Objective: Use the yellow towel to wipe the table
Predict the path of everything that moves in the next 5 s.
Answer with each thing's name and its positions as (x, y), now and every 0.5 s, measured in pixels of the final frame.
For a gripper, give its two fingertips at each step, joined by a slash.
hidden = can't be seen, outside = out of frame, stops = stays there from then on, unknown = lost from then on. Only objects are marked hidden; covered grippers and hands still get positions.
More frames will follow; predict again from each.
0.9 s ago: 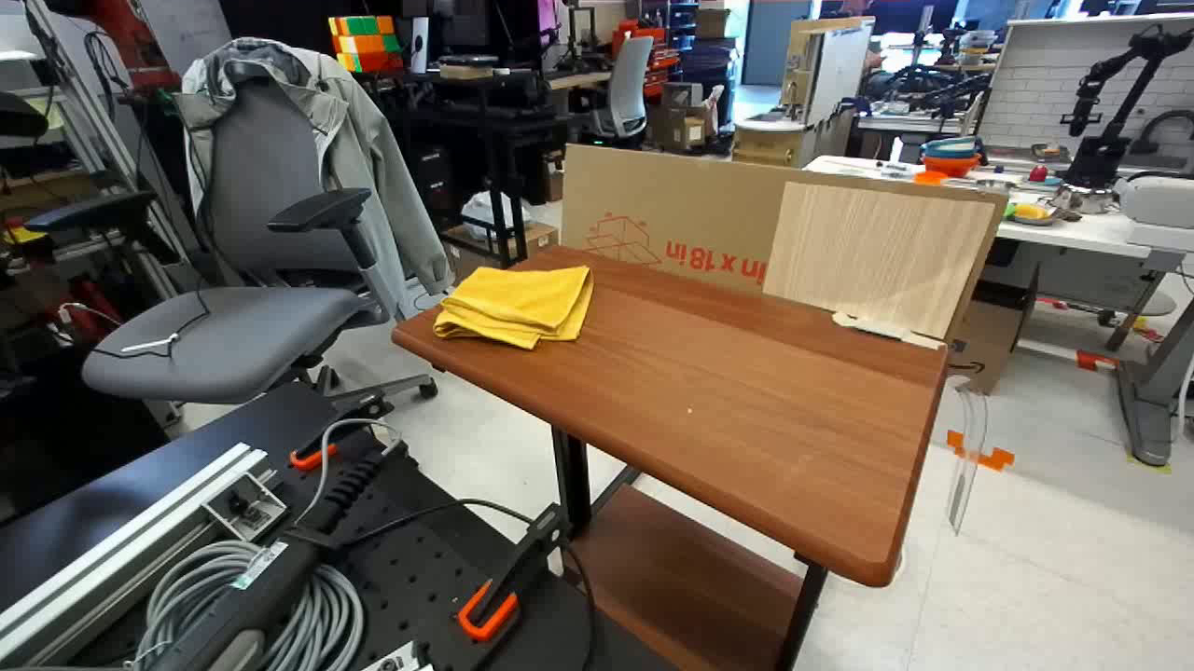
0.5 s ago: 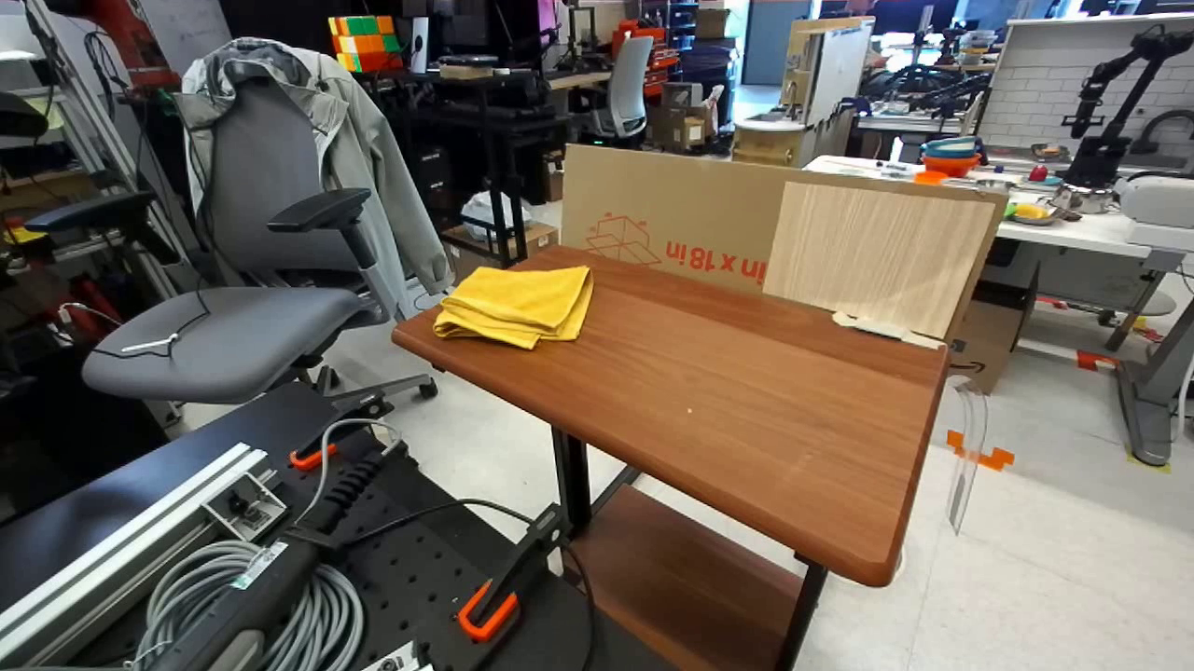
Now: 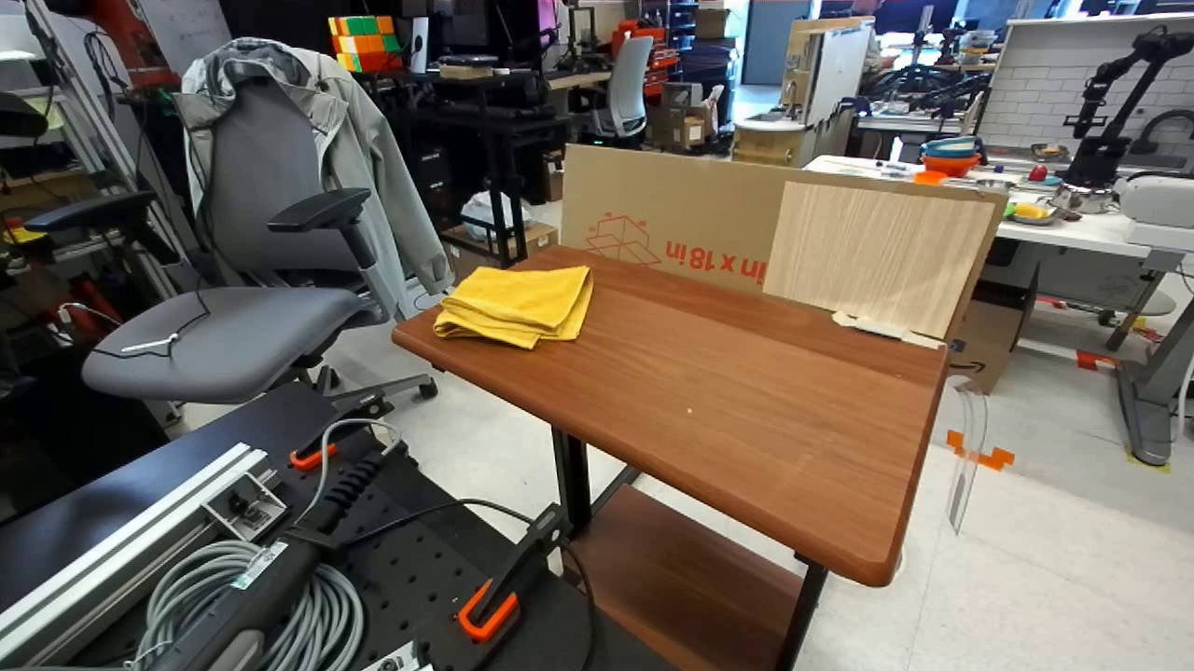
yellow towel: (517, 304) (517, 304) (517, 304) (517, 304) (517, 305) (519, 307) (549, 317) (632, 339) (713, 349) (774, 352) (791, 356)
gripper: outside (471, 118)/(445, 100) (503, 170)/(483, 148) (501, 231)/(492, 204) (524, 312)/(527, 286) (528, 337)/(534, 313) (549, 350)/(559, 326) (619, 379)/(641, 355) (687, 388)/(724, 372) (731, 380)/(780, 374) (751, 379)/(802, 377)

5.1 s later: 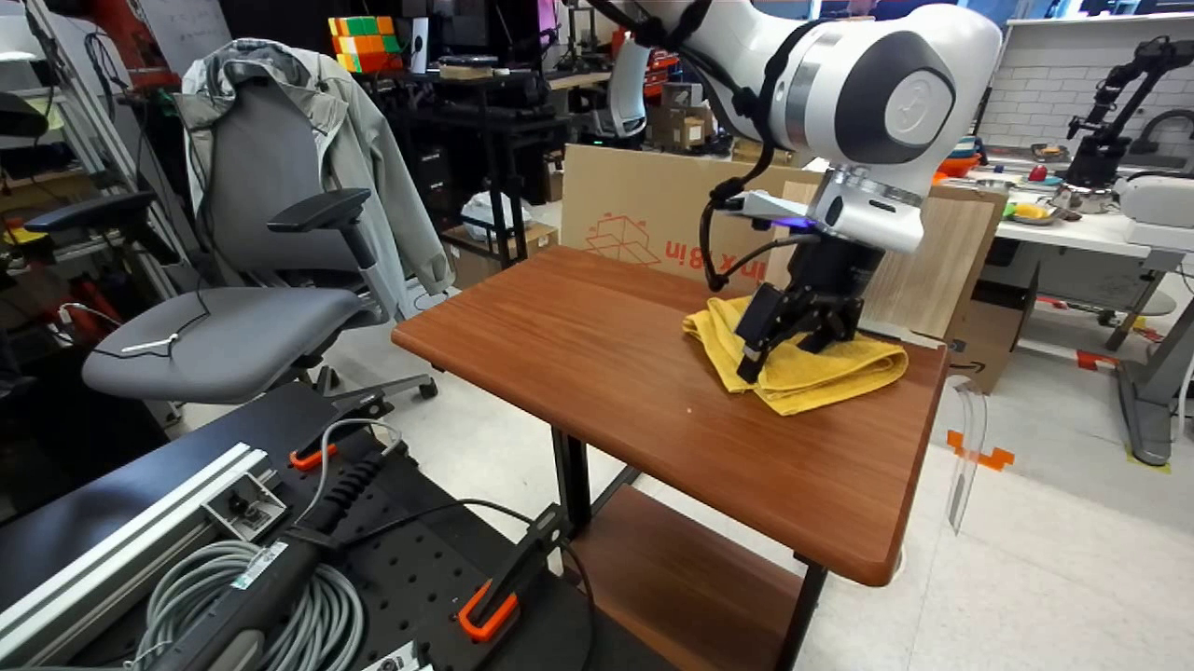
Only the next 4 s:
yellow towel: (793, 356) (709, 366) (603, 354) (519, 298) (557, 284) (633, 297) (727, 339) (745, 370) (694, 364)
gripper: (748, 381)/(797, 378) (679, 388)/(718, 383) (586, 375)/(614, 369) (508, 323)/(526, 314) (542, 304)/(559, 292) (620, 324)/(639, 311) (718, 374)/(744, 358) (727, 410)/(760, 397) (653, 364)/(684, 351)

